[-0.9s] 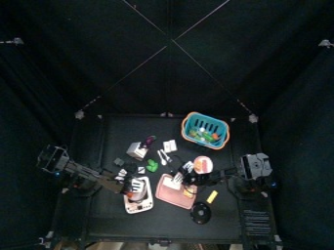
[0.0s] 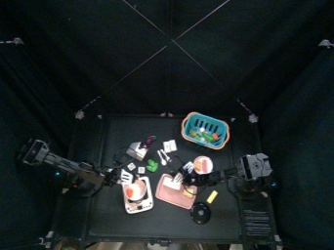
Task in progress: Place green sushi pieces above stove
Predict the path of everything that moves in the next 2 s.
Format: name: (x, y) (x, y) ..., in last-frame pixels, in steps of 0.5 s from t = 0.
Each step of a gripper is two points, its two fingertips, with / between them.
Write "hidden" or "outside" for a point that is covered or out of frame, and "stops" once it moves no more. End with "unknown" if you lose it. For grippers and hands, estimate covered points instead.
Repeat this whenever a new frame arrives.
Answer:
robot's left gripper: (129, 174)/(138, 177) (117, 158)/(126, 161) (117, 153)/(125, 155) (118, 150)/(127, 153) (120, 152)/(128, 154)

